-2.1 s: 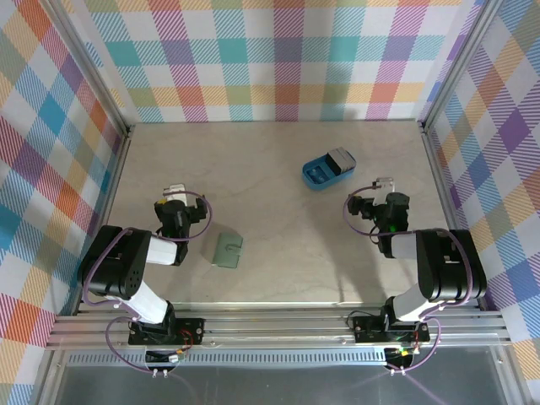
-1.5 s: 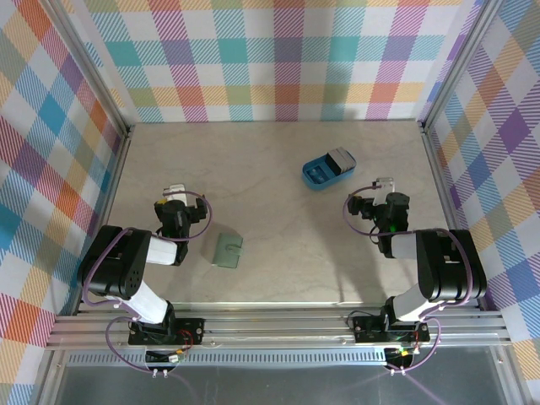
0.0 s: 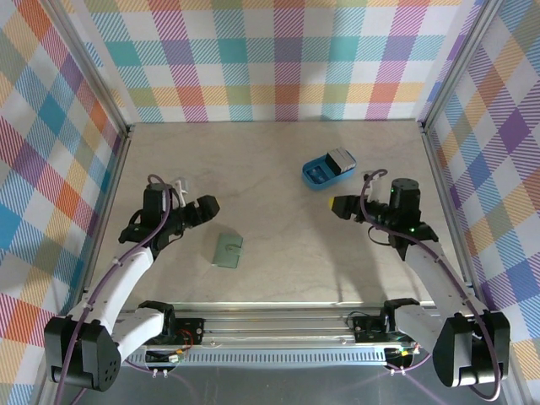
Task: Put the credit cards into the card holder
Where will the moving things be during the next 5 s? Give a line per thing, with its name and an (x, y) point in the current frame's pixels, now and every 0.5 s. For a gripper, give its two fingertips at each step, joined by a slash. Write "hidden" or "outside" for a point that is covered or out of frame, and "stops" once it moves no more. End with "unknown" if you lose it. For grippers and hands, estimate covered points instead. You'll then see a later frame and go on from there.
green card holder: (228, 251) (228, 251) (228, 251) (243, 248) (274, 239) (286, 236) stops
robot's left gripper: (196, 212)/(216, 204) (214, 232)/(215, 232) (218, 248)/(218, 248) (235, 251)/(235, 251) (276, 237)/(276, 237) (265, 228)/(273, 223) (240, 226)/(250, 222) (242, 236)/(252, 234) (240, 241)/(250, 238) (245, 241)/(254, 238) (259, 241)/(262, 240)
robot's right gripper: (330, 201)/(343, 199) (316, 222)/(327, 220) (299, 242)/(309, 240) (298, 237)/(309, 237) (310, 234)/(324, 235) (311, 233)/(326, 232) (297, 233)/(310, 231) (284, 234)/(293, 231) (285, 236)/(293, 234) (287, 235)/(289, 235) (288, 235)/(288, 235)

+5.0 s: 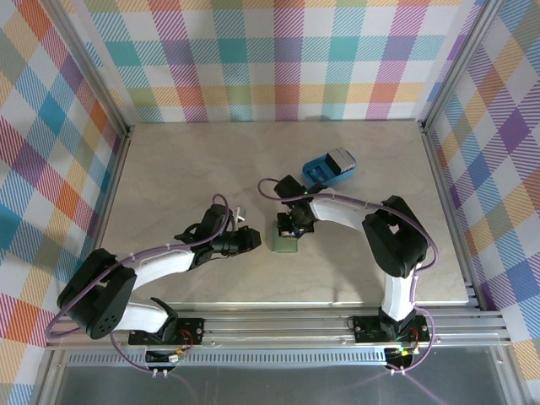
robot's left gripper: (259, 241)/(262, 240) (278, 240)/(278, 240) (283, 239)/(283, 239) (283, 237)/(283, 237) (282, 244)/(286, 243) (274, 237)/(289, 234) (264, 237)/(282, 235) (262, 239)/(281, 238) (254, 241)/(274, 240) (240, 247)/(260, 247) (246, 251)/(264, 251)
robot's right gripper: (288, 235)/(288, 235) (287, 236)/(287, 236) (291, 233)/(291, 233) (305, 232)/(305, 232) (320, 233)/(320, 233) (322, 234)/(322, 234) (325, 237)/(329, 236) (323, 237)/(329, 236) (319, 219)/(330, 220) (296, 223)/(308, 222) (290, 231)/(302, 231)

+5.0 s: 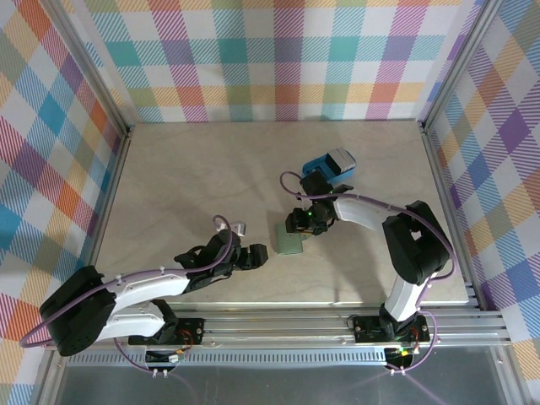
green card holder: (289, 238) (289, 238) (287, 239) (284, 240) (280, 240) (277, 240) (276, 240) (268, 244) (259, 249) (254, 253) (255, 255)
robot's left gripper: (246, 251)/(264, 251) (247, 252)/(265, 251) (248, 253)/(266, 252) (249, 253)/(267, 251) (250, 252)/(266, 250) (251, 252)/(267, 250) (249, 251)/(261, 249) (242, 249)/(252, 246) (230, 246)/(239, 244) (231, 257)/(240, 255) (234, 260)/(238, 259)
robot's right gripper: (290, 231)/(302, 231) (290, 235)/(301, 235) (289, 234)/(300, 234) (288, 234)/(296, 234) (284, 233)/(290, 234) (279, 232)/(283, 232) (275, 231)/(278, 231) (266, 236)/(269, 236) (250, 240)/(253, 241) (252, 242)/(255, 242) (258, 246)/(262, 246)

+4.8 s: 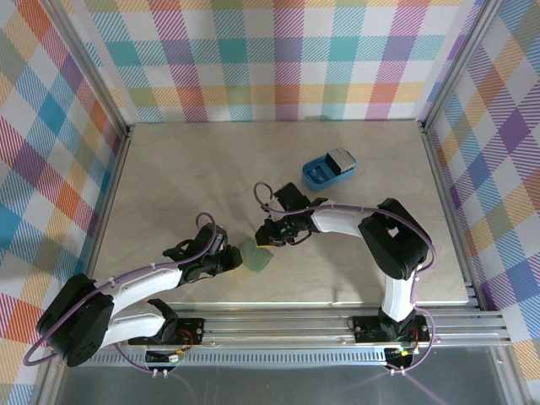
green card holder: (255, 255) (255, 255) (260, 255) (265, 255) (271, 256) stops
robot's left gripper: (233, 259)/(238, 257) (235, 260)/(237, 260) (241, 258)/(243, 257) (257, 247)/(260, 247) (256, 241)/(259, 241) (251, 253)/(255, 252) (254, 252)/(258, 251) (254, 257)/(258, 257) stops
robot's right gripper: (257, 245)/(260, 246) (265, 248)/(272, 247) (271, 242)/(278, 241) (283, 242)/(290, 242) (274, 252)/(283, 251) (276, 254)/(285, 255) (276, 255)/(287, 256) (276, 254)/(286, 254) (275, 255)/(285, 256) (275, 256)/(284, 257) (274, 254)/(280, 255)

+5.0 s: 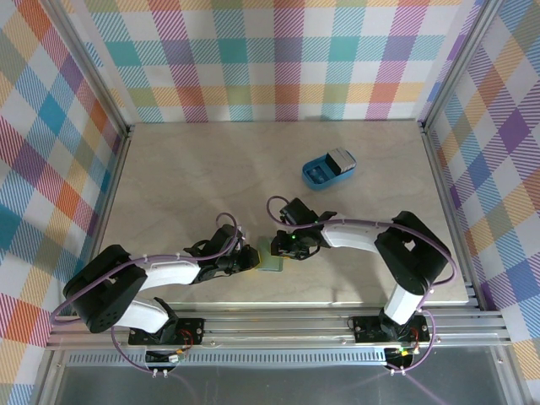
green card holder: (270, 254) (271, 251) (272, 251) (273, 251) (273, 251) (278, 247) (293, 243) (290, 243) (287, 243) (283, 243) (280, 242)
robot's left gripper: (255, 259)/(258, 259) (256, 259)/(259, 258) (257, 258)/(260, 257) (257, 258)/(261, 257) (257, 258)/(261, 258) (256, 254)/(261, 253) (251, 249)/(256, 248) (250, 250)/(255, 249) (249, 252)/(254, 252) (245, 256)/(249, 255) (252, 252)/(255, 251)
robot's right gripper: (274, 254)/(280, 255) (269, 247)/(272, 247) (272, 249)/(277, 249) (273, 248)/(279, 248) (274, 248)/(277, 248) (280, 244)/(280, 244) (288, 240)/(288, 240) (275, 241)/(287, 239) (261, 237)/(273, 236) (254, 235)/(269, 236) (254, 237)/(270, 239)

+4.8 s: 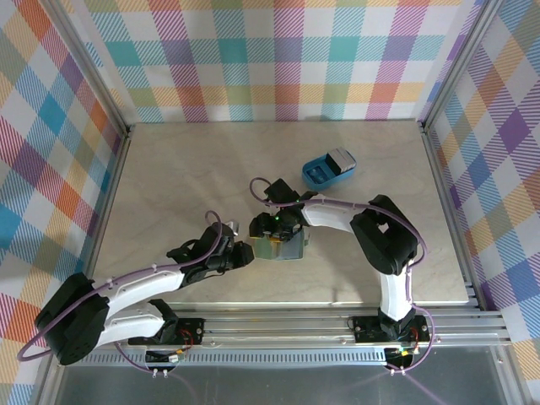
robot's left gripper: (249, 254)/(252, 253) (256, 249)/(258, 248) stops
robot's right gripper: (254, 236)/(270, 238) (254, 237)/(270, 238) (258, 232)/(275, 233) (281, 233)/(297, 235) (288, 235)/(305, 238) (286, 238)/(303, 241) (282, 237)/(297, 240) (277, 235)/(291, 239) (274, 235)/(287, 238) (273, 233)/(285, 236) (267, 235)/(278, 238)

